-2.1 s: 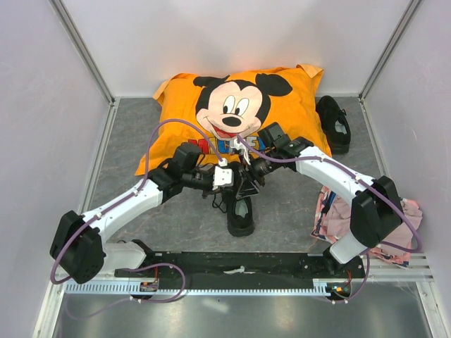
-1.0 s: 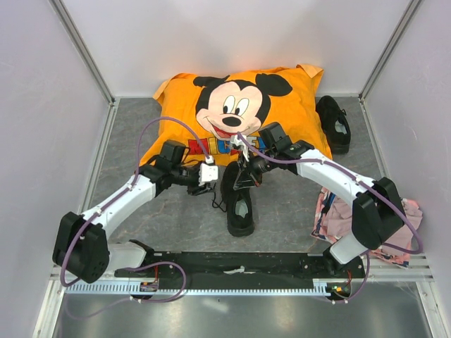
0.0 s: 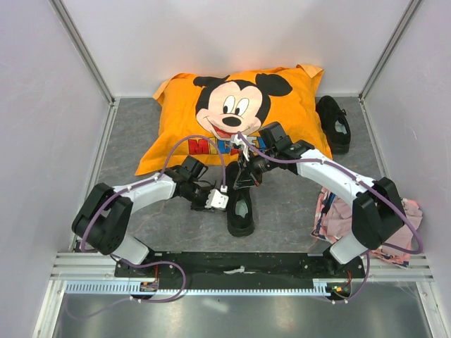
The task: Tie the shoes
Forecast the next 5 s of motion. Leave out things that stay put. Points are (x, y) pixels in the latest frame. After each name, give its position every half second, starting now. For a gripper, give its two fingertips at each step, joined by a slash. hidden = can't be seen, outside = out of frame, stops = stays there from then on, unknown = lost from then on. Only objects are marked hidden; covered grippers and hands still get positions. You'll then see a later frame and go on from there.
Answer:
robot's left gripper: (216, 206)/(214, 212) (218, 208)/(217, 211) (220, 206)/(218, 210) (212, 204)/(212, 204) (242, 211)/(242, 211) (263, 190)/(263, 190) (250, 196)/(251, 208) (233, 200)/(233, 214) (231, 220)/(229, 233) (231, 224)/(230, 234) (234, 229)/(234, 229)

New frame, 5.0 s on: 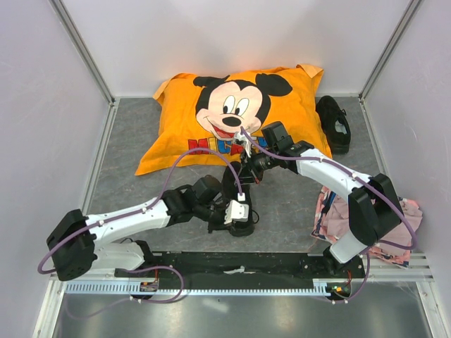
robot's left gripper: (236, 229)/(236, 229) (260, 205)/(259, 219) (228, 179)/(231, 189) (233, 182)/(236, 189) (236, 184)/(236, 184) (234, 182)/(234, 182) (233, 180)/(233, 180) (225, 180)/(225, 180) (217, 190)/(217, 190) (216, 195)/(217, 196) (212, 171)/(218, 189)
robot's right gripper: (235, 183)/(235, 183) (234, 182)/(234, 182) (234, 184)/(234, 184) (235, 182)/(235, 182) (236, 183)/(237, 180) (249, 196)/(250, 188) (248, 206)/(249, 197) (252, 200)/(252, 200) (257, 198)/(257, 198) (257, 198)/(257, 198) (254, 195)/(254, 195)

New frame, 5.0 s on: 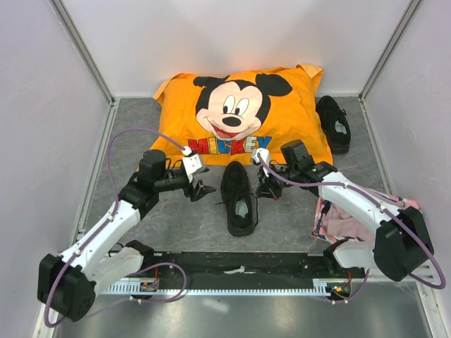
robot's left gripper: (210, 171)/(217, 188) (232, 183)/(237, 201) (235, 185)/(240, 199) (237, 187)/(241, 195) (238, 188)/(242, 195) (238, 186)/(241, 192) (240, 190)/(240, 190) (237, 192)/(237, 192) (236, 196)/(236, 196) stops
robot's right gripper: (254, 195)/(254, 195) (247, 189)/(247, 189) (243, 187)/(243, 187) (240, 185)/(240, 185) (239, 186)/(239, 186) (237, 187)/(237, 187) (238, 186)/(238, 186) (242, 187)/(245, 186) (241, 185)/(244, 180) (240, 185)/(242, 182) (238, 187)/(240, 184)

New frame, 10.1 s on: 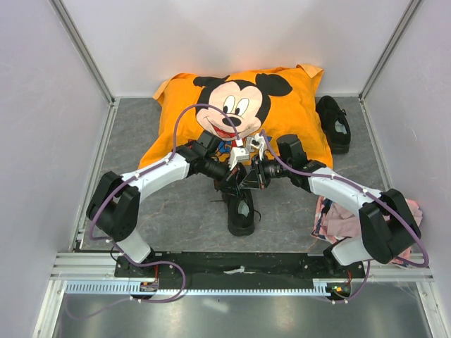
robot's left gripper: (240, 195)/(240, 195) (241, 195)/(241, 195) (242, 196)/(242, 196) (242, 196)/(242, 196) (242, 195)/(242, 195) (242, 195)/(242, 195) (242, 195)/(242, 195) (231, 185)/(232, 198) (229, 179)/(227, 194) (235, 172)/(230, 187) (241, 174)/(235, 187)
robot's right gripper: (239, 186)/(239, 186) (240, 187)/(240, 186) (241, 187)/(242, 186) (246, 177)/(248, 176) (244, 182)/(246, 182) (243, 185)/(245, 185) (242, 185)/(242, 185) (243, 184)/(243, 184) (244, 184)/(244, 184) (247, 185)/(247, 185) (250, 186)/(250, 186)

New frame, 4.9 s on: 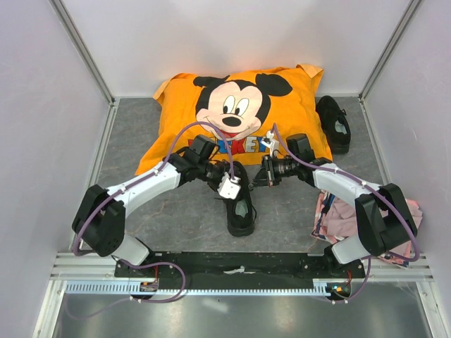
robot's left gripper: (240, 174)/(234, 187) (242, 179)/(236, 187) (235, 189)/(235, 189) (228, 195)/(228, 195) (227, 192)/(227, 192) (226, 192)/(226, 192) (225, 190)/(225, 190) (226, 189)/(226, 189) (223, 184)/(219, 191) (217, 189)/(217, 198) (225, 197)/(226, 204)
robot's right gripper: (250, 186)/(250, 186) (249, 185)/(249, 185) (250, 184)/(250, 184) (254, 184)/(254, 184) (261, 190)/(261, 190) (265, 189)/(265, 189) (268, 188)/(268, 188) (269, 188)/(269, 188) (267, 187)/(267, 187) (262, 175)/(262, 175) (262, 181)/(265, 178)

